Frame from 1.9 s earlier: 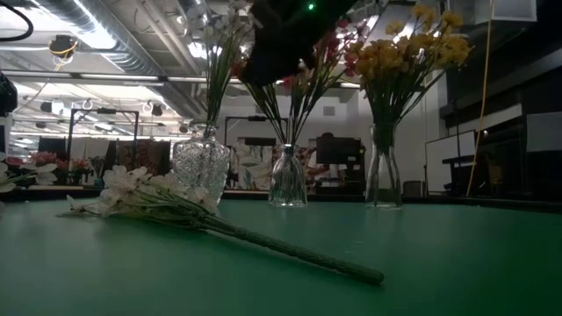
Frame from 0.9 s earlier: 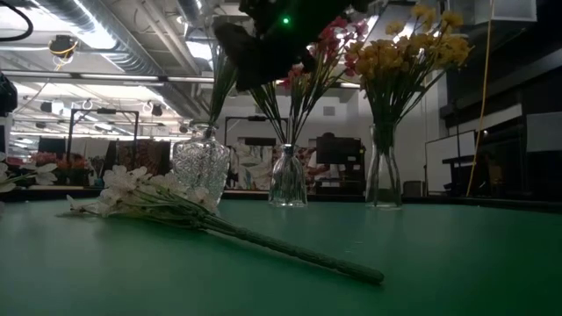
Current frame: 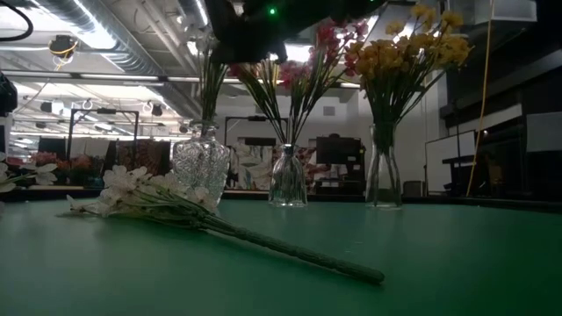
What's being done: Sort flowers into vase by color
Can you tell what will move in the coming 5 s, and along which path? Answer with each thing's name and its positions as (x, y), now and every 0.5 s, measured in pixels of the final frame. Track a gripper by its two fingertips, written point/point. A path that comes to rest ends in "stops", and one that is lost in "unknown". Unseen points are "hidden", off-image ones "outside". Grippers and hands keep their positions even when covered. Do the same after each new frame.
white flower bunch: (186, 215) (186, 215) (186, 215) (186, 216) (186, 216) (191, 216) (202, 216) (213, 216) (220, 216) stops
robot's right gripper: (212, 54)/(213, 55) (226, 28)/(228, 29) (182, 84)/(210, 94) (170, 174)/(204, 175) (168, 191)/(203, 191) (152, 167)/(190, 175) (150, 205)/(190, 209) (184, 194)/(218, 194) (198, 125)/(230, 136) (197, 158)/(232, 163) (190, 219)/(228, 219)

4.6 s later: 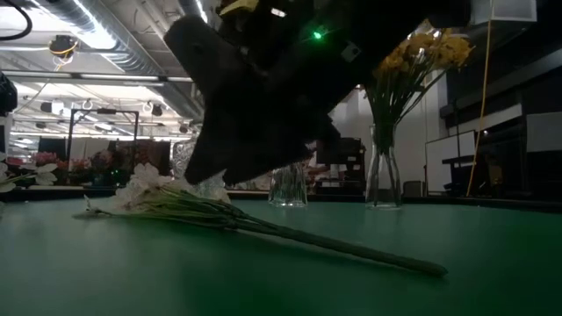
white flower bunch: (220, 216) (219, 216) (209, 208) (185, 106) hidden hidden hidden (197, 4) (190, 4) (185, 4) (184, 4)
robot's right gripper: (195, 165)/(231, 170) (193, 219)/(231, 220) (223, 234)/(226, 234) (189, 125)/(190, 126) outside outside outside outside outside outside outside

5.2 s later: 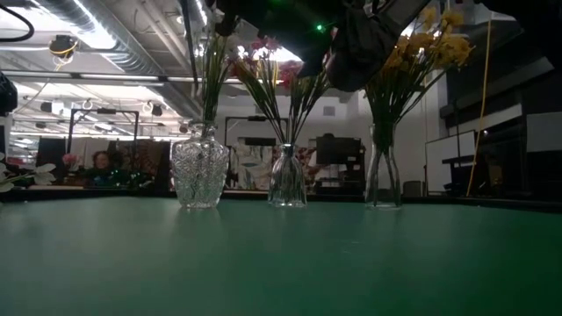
white flower bunch: (184, 4) (183, 4) (182, 4) (182, 4) (180, 4) (179, 4) (177, 4) (168, 4) (163, 6) (158, 8) (156, 12)
robot's left gripper: outside outside (138, 8)/outside (168, 13)/outside (184, 14)/outside (195, 16)/outside (191, 9)/(191, 6) (180, 9)/(180, 8) (169, 3)/(169, 2) (174, 26)/(174, 25) (169, 39)/(169, 39)

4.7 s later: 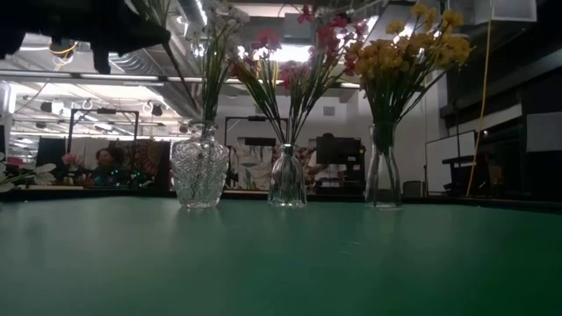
white flower bunch: (156, 9) (156, 15) (162, 25) (169, 31) (182, 38) (183, 49) (184, 61) (185, 68) (187, 72) (188, 76) (189, 77)
robot's left gripper: (172, 35)/(172, 35) (173, 42)/(173, 41) (180, 59)/(181, 59) (185, 65)/(185, 65) (196, 70)/(197, 69) (195, 76)/(196, 74) (186, 93)/(192, 90) (182, 100)/(189, 99) (173, 98)/(179, 97) (118, 69)/(104, 46) outside

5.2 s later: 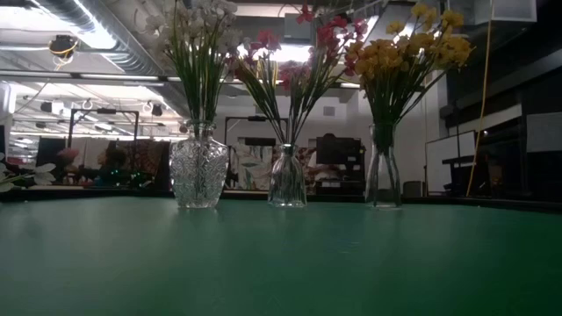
white flower bunch: (13, 179) (13, 179) (13, 179) (13, 179) (13, 179) (13, 179) hidden hidden hidden (51, 159) (126, 73)
robot's left gripper: outside outside outside outside outside outside outside outside outside (16, 142)/(16, 142) (143, 79)/(143, 79)

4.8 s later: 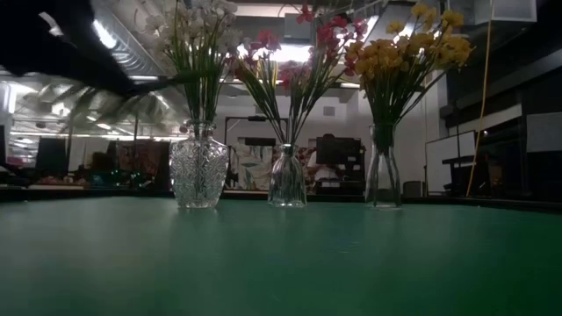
white flower bunch: (110, 95) (160, 31) (158, 18) (165, 19) (178, 17) (186, 20) (186, 22) (180, 14) (186, 31) (177, 7) (188, 4)
robot's left gripper: (121, 96)/(121, 96) (153, 47)/(153, 47) (154, 18)/(154, 18) (163, 22)/(163, 22) (185, 19)/(185, 19) (188, 22)/(188, 22) (189, 23)/(189, 23) (174, 3)/(174, 3) outside outside outside
robot's right gripper: outside outside outside outside/(184, 6) outside/(188, 42) (164, 0)/(186, 40) (170, 11)/(172, 14) (168, 6)/(168, 7) (171, 13)/(171, 13) outside outside

